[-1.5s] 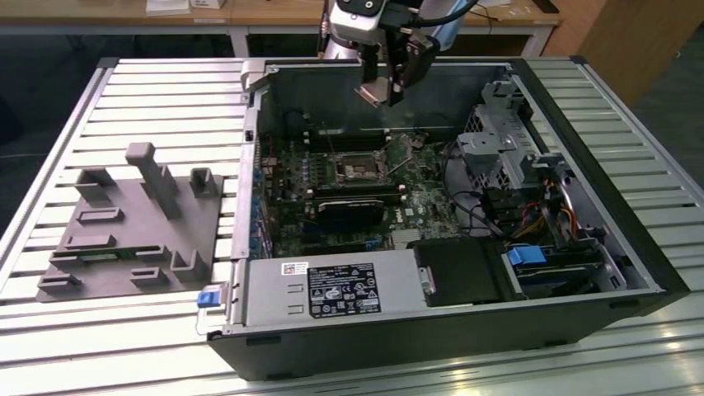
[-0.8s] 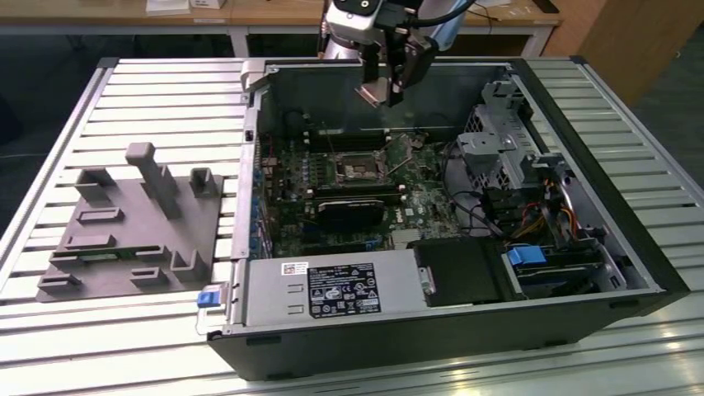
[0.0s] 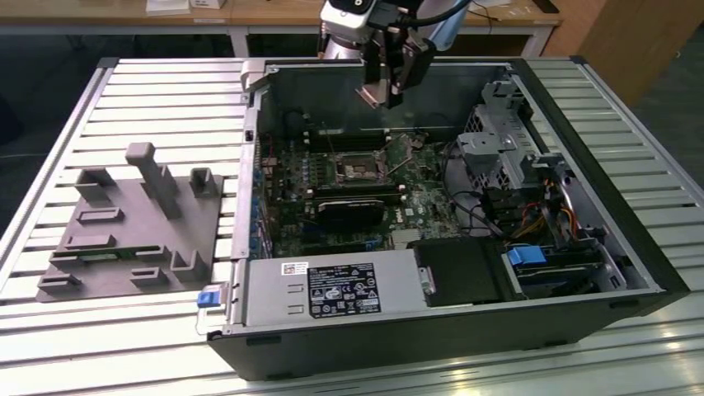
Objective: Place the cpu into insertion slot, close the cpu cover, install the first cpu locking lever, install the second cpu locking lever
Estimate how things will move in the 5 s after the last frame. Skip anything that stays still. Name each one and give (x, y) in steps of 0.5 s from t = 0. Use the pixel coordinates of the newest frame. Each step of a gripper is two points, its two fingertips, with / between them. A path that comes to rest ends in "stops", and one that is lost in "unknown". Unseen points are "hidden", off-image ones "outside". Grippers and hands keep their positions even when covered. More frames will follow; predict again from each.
silver cpu chip: (378, 93) (379, 95) (379, 97) (379, 99) (380, 100) (380, 102) (380, 103) (380, 104) (381, 106) (381, 109) (381, 112)
gripper: (389, 118)/(371, 99) (389, 119)/(372, 99) (388, 121)/(373, 101) (387, 124)/(375, 103) (385, 127)/(376, 105) (385, 128)/(376, 107) (384, 129)/(376, 107) (384, 131)/(376, 109) (384, 132)/(376, 111) (383, 135)/(378, 113) (382, 138)/(377, 116)

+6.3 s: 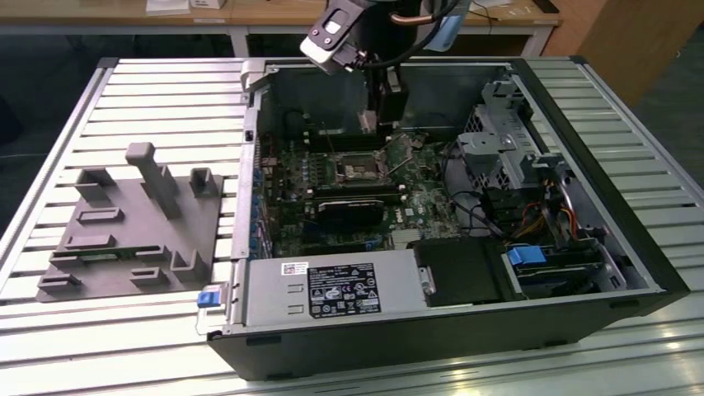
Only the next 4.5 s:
silver cpu chip: (378, 120) (378, 124) (378, 128) (377, 131) (375, 134) (374, 138) (372, 141) (372, 144) stops
gripper: (381, 145)/(375, 123) (381, 147)/(374, 126) (380, 151)/(374, 130) (379, 154)/(373, 133) (377, 157)/(371, 136) (375, 160)/(370, 139) (374, 164)/(369, 143) (373, 166)/(367, 145) stops

